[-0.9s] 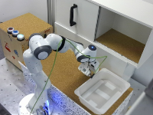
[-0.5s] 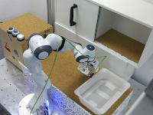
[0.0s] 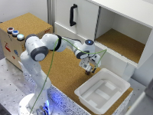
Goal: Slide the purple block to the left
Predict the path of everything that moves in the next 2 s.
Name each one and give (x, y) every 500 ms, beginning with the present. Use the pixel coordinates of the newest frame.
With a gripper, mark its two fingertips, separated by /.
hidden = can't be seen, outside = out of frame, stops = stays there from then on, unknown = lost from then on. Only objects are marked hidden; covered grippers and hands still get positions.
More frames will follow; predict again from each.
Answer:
gripper: (95, 66)/(88, 62) (96, 66)/(89, 63) (94, 68)/(90, 66) (93, 71)/(92, 70) (92, 72)/(92, 72)

